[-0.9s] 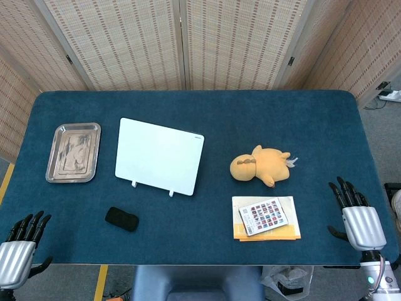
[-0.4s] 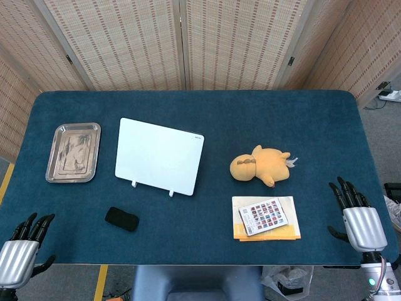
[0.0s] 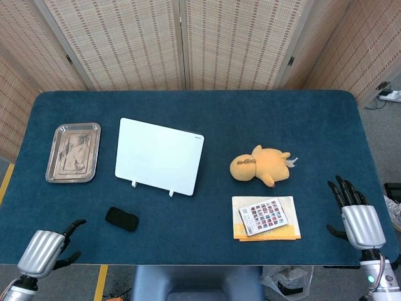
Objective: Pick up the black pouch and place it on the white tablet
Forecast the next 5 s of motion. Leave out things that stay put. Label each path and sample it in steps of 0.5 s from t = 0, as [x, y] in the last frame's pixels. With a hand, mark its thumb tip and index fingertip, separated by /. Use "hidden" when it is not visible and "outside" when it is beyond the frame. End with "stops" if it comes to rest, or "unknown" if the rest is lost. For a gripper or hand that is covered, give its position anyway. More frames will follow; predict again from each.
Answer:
black pouch: [122, 219] [122, 219] [122, 219] [122, 219] [122, 219] [121, 216] [120, 189] [139, 168] [155, 164] [159, 162] [162, 162]
left robot hand: [80, 253]/[86, 221] [110, 243]/[115, 211] [123, 235]/[132, 209] [123, 233]/[132, 208] [121, 231]/[127, 210] [120, 228]/[125, 206] [123, 199]/[121, 181] [144, 178]/[136, 161] [159, 173]/[157, 155] [162, 171]/[160, 152] [165, 172]/[166, 152]
right robot hand: [327, 226]/[328, 182] [333, 224]/[338, 180] [332, 224]/[336, 180] [331, 224]/[335, 179] [331, 223]/[335, 179] [330, 223]/[333, 180] [331, 224]/[335, 181] [335, 222]/[343, 178] [340, 221]/[348, 176] [343, 220]/[353, 174] [342, 221]/[352, 175]

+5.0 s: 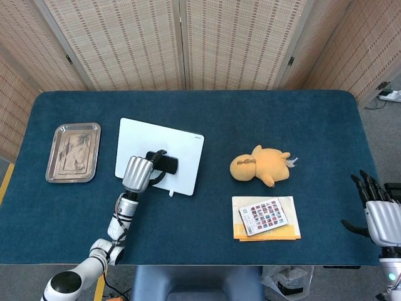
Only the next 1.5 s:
left robot hand: [165, 172]/[166, 152] [142, 186]/[143, 161] [99, 217]/[98, 183] [54, 249]/[50, 208]
right robot hand: [342, 221]/[352, 175] [340, 224]/[348, 178] [336, 225]/[343, 180] [333, 224]/[337, 180]

